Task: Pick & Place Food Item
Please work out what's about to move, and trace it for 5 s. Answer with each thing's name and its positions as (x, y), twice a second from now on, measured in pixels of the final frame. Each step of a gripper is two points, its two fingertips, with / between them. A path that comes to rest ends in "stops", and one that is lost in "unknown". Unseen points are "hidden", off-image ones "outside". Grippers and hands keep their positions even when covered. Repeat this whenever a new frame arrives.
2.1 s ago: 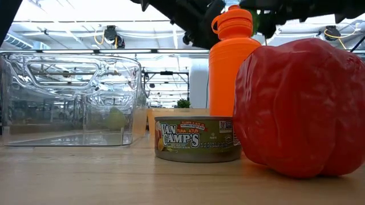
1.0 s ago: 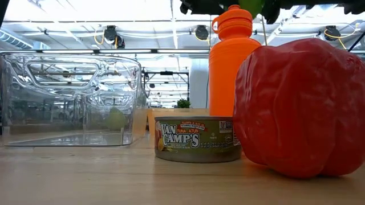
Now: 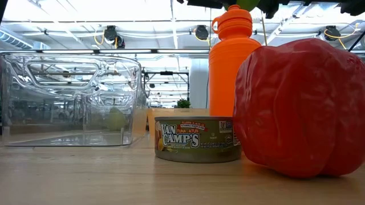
green lime: (244, 0) (245, 0) (245, 0) (241, 0) (240, 0) (240, 0) (239, 0) (238, 0) (237, 1) (226, 9) (198, 28)
robot's left gripper: (222, 5)/(234, 1) (200, 13)/(211, 5) (211, 1)/outside (219, 2)/outside outside outside outside outside outside (220, 1)/(220, 1) (207, 8)/(207, 8)
robot's right gripper: outside outside/(241, 3) outside outside outside outside outside outside outside/(236, 3) stops

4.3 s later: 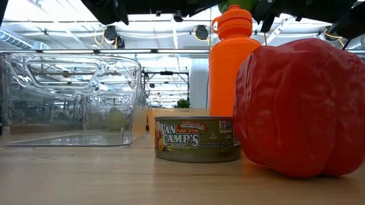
green lime: (237, 2) (209, 21) (181, 40) (153, 59) (145, 77) (137, 96) (131, 114) (130, 119) stops
robot's left gripper: outside (215, 4)/(215, 4) (185, 14)/(185, 14) (150, 49)/(150, 49) (136, 78)/(137, 78) (136, 96)/(136, 96) (138, 108)/(139, 108) (137, 107)/(141, 107) (136, 87)/(144, 86) (145, 51)/(150, 45) (144, 54)/(149, 45)
robot's right gripper: outside/(235, 4) outside/(236, 5) outside/(237, 4) outside/(237, 4) outside/(237, 5) outside/(237, 5) outside/(237, 5) outside/(237, 5) outside/(235, 8) (266, 9)/(250, 38) outside/(318, 61)

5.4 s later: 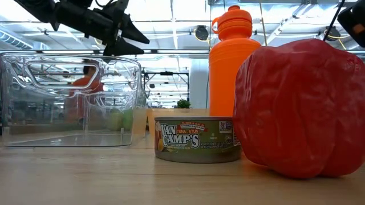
yellow potato: hidden hidden hidden hidden hidden hidden hidden (313, 6) (290, 6) (278, 19) (274, 19)
robot's left gripper: (145, 52)/(150, 42) (145, 52)/(150, 41) (145, 52)/(150, 41) (145, 52)/(150, 41) (145, 52)/(150, 41) (145, 52)/(150, 41) (145, 52)/(151, 40) (145, 52)/(151, 40) (146, 55)/(152, 44) (167, 48)/(171, 36) (207, 26)/(213, 11)
robot's right gripper: outside outside/(338, 67) (353, 93)/(321, 93) (354, 101)/(331, 101) outside/(348, 128) outside/(364, 133) outside/(345, 76) outside/(301, 11) outside/(284, 3) (280, 27)/(283, 33) (278, 23)/(275, 33)

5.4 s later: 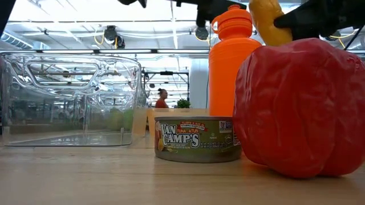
yellow potato: (270, 20) (265, 19) (253, 22) (198, 35) (125, 69) (107, 93) (107, 104) (108, 115) (108, 122) stops
robot's left gripper: (245, 5)/outside (251, 14)/outside (255, 10)/outside (196, 24)/(204, 18) (119, 57)/(128, 54) (108, 79)/(116, 77) (103, 92)/(114, 89) (97, 96)/(119, 91) (110, 81)/(128, 71) stops
robot's right gripper: (274, 27)/(272, 37) (268, 27)/(265, 36) (268, 25)/(264, 36) outside/(274, 17) outside/(276, 15) outside/(276, 15) outside/(275, 16) outside/(276, 16) (292, 17)/(279, 30) (340, 78)/(314, 81) outside/(346, 120)

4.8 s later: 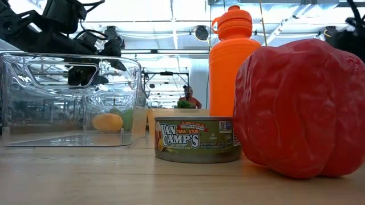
green water bottle: hidden hidden hidden hidden hidden (317, 60) (271, 13) (267, 14) (264, 16) (258, 20) (253, 19)
robot's left gripper: (110, 80)/(128, 69) (113, 81)/(130, 69) (127, 70)/(139, 55) (127, 70)/(139, 56) (127, 70)/(139, 56) (136, 58)/(143, 41) (165, 18)/outside outside outside outside outside
robot's right gripper: outside/(342, 110) outside/(357, 133) (363, 112)/(345, 117) outside/(350, 130) outside/(348, 142) (324, 66)/(305, 75) (270, 15)/(263, 23) (266, 18)/(261, 24) (265, 23)/(259, 28) (257, 30)/(254, 34) (256, 30)/(252, 35)

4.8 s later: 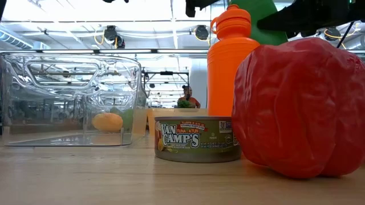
green water bottle: (258, 19) (247, 18) (198, 48) (176, 91) (173, 103) stops
orange water bottle: (233, 81) (233, 81) (233, 81) (233, 81) (233, 81) (233, 81) (233, 81) (232, 81) (230, 82) (226, 82) (224, 82)
robot's left gripper: outside outside (190, 18)/(200, 13) (172, 73)/(180, 68) (170, 84)/(180, 81) (170, 83)/(185, 77) (171, 46)/(185, 36) (174, 42)/(187, 32) (176, 41)/(189, 30) (181, 47)/(194, 36) (194, 38)/(201, 23)
robot's right gripper: (257, 29)/(253, 34) (257, 21)/(253, 31) (268, 4)/(259, 21) (269, 7)/(259, 22) (269, 7)/(260, 22) (269, 6)/(260, 25) (271, 31)/(253, 48) (241, 47)/(228, 66) (235, 40)/(224, 61) (231, 46)/(225, 57) (231, 47)/(226, 56)

